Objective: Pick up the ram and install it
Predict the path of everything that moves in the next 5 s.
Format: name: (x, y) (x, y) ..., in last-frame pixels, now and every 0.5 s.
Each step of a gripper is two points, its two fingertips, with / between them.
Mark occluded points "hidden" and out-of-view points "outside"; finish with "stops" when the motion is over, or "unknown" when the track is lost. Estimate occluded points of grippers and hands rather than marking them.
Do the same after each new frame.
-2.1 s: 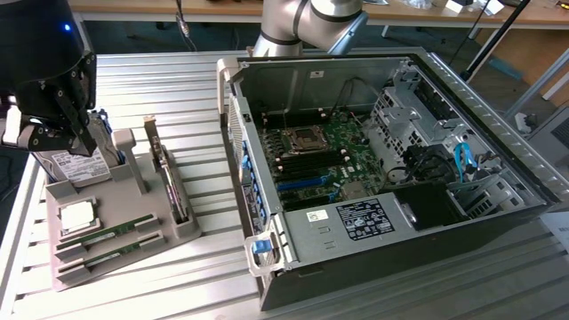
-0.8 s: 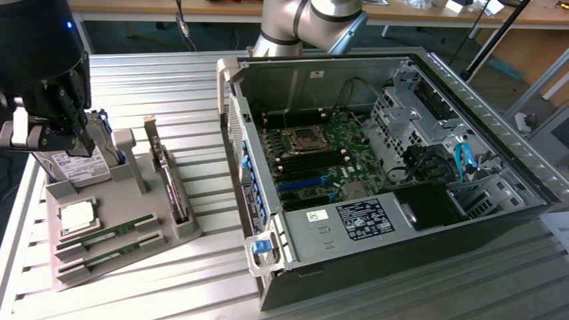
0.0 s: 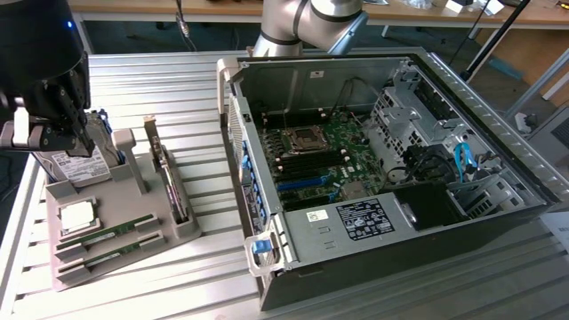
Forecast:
black two-finger gripper: (85, 155)/(90, 148) (85, 155)/(89, 148) (84, 155)/(88, 148) (84, 155)/(87, 148) (83, 155)/(87, 148) (82, 157)/(85, 148) (81, 160)/(84, 146) (82, 164)/(84, 148) (85, 171)/(86, 154) (85, 175)/(86, 158) (86, 176)/(87, 159)

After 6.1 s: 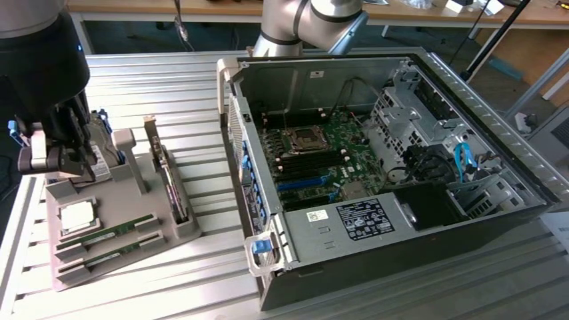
black two-finger gripper: (85, 180)/(86, 163) (86, 181)/(87, 164) (88, 183)/(89, 167) (89, 187)/(90, 170) (91, 190)/(91, 173) (92, 193)/(92, 176) (94, 196)/(94, 179) (96, 199)/(95, 182) (97, 203)/(96, 185) (98, 206)/(97, 188) (100, 209)/(99, 191)

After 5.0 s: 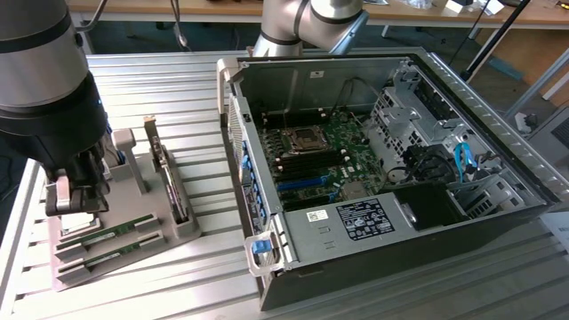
black two-finger gripper: (100, 209)/(99, 191) (100, 211)/(99, 193) (101, 213)/(100, 195) (102, 214)/(100, 196) (102, 215)/(100, 197) (102, 215)/(100, 197) (104, 217)/(102, 199) (106, 220)/(104, 203) (107, 222)/(105, 205) (108, 224)/(107, 207) (109, 226)/(108, 209)

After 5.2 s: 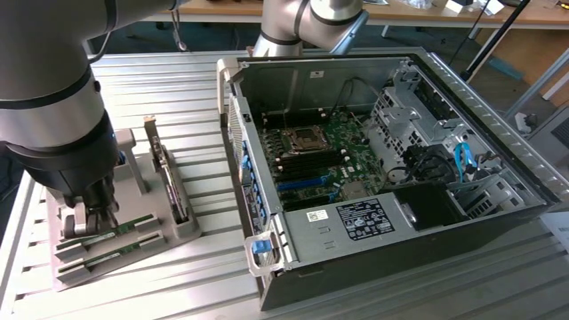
black two-finger gripper: (109, 227)/(108, 210) (111, 229)/(110, 212) (112, 230)/(111, 214) (113, 232)/(112, 215) (114, 234)/(113, 217) (114, 235)/(113, 218) (116, 236)/(114, 220) (117, 238)/(115, 221) (117, 239)/(115, 222) stops

